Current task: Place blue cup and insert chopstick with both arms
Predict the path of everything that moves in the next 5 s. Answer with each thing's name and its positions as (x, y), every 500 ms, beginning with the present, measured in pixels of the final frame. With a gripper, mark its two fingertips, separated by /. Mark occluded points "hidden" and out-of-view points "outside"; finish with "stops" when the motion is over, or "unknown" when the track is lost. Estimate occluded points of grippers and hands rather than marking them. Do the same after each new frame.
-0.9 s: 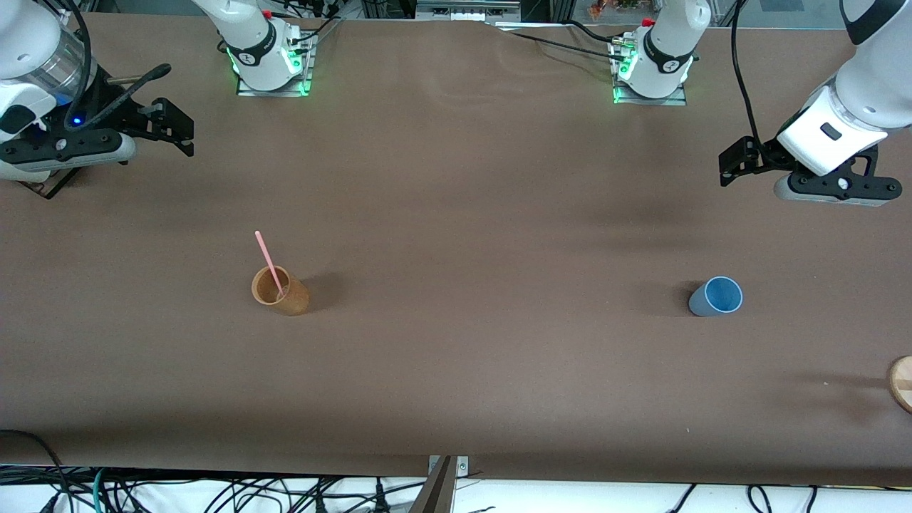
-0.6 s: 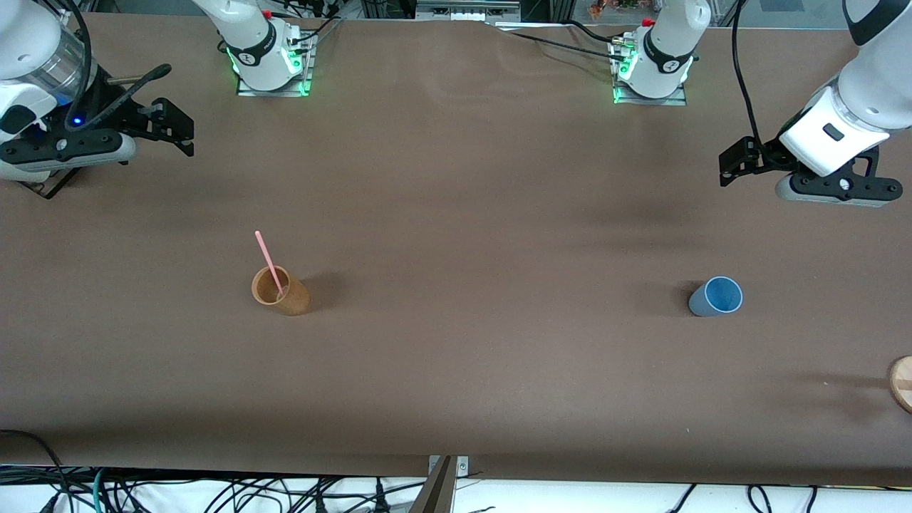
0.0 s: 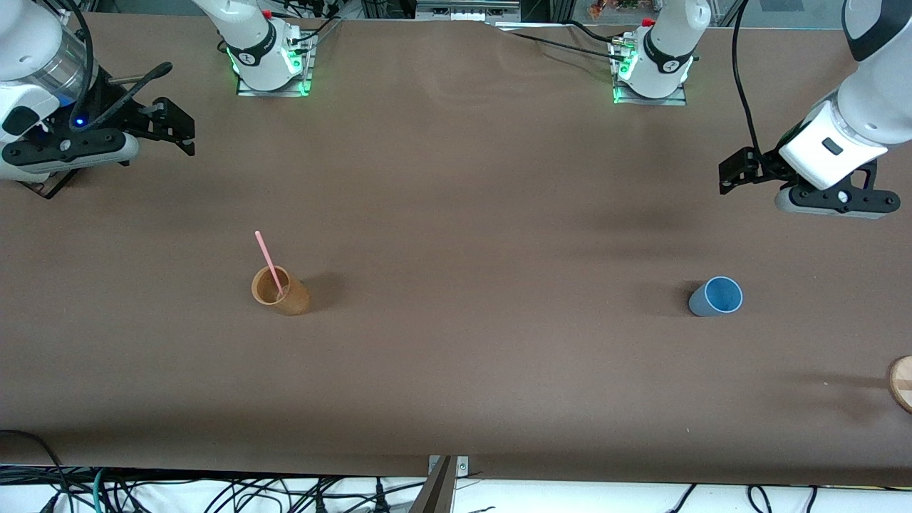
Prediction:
blue cup: (715, 296) (715, 296) (715, 296) (715, 296) (715, 296) (688, 289) (605, 264) (517, 238) (492, 234) stops
pink chopstick: (272, 268) (272, 268) (272, 268) (272, 268) (272, 268) (273, 270) (273, 270) (268, 261) (266, 230) (313, 199) (427, 184)
robot's left gripper: (724, 188)/(780, 193) (736, 228)/(789, 234) (759, 278)/(809, 300) (725, 298)/(763, 324) (719, 297)/(737, 310) (717, 307)/(719, 309) (619, 271)/(621, 272) (512, 237)/(515, 238) (495, 240)/(515, 245) (547, 241)/(594, 249) (655, 237)/(710, 245)
robot's right gripper: (130, 161)/(190, 152) (136, 162)/(194, 153) (180, 196)/(230, 186) (237, 244)/(279, 234) (247, 259)/(283, 248) (262, 264)/(280, 258) (269, 262)/(273, 261) (259, 257)/(262, 255) (239, 201)/(243, 199) (292, 171)/(296, 170) (419, 158)/(423, 158)

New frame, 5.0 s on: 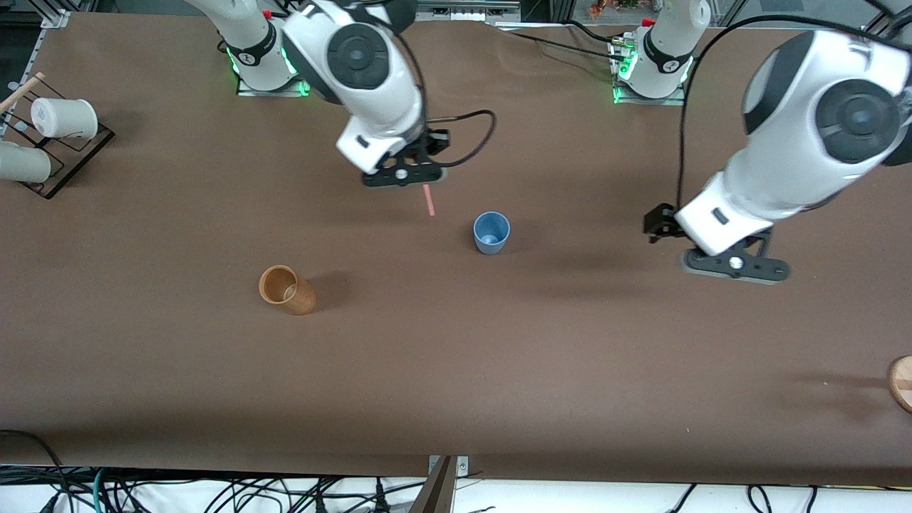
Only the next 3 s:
pink chopstick: (426, 184) (468, 190) (488, 200) (489, 208) stops
robot's left gripper: (654, 237)/(709, 244) (721, 220)/(778, 224) (724, 198)/(781, 204) stops
robot's right gripper: (417, 158)/(421, 158) (484, 162)/(489, 162) (485, 179)/(489, 179) (468, 194)/(496, 195) (361, 205)/(410, 210) (209, 208)/(265, 200) (139, 175)/(199, 165)

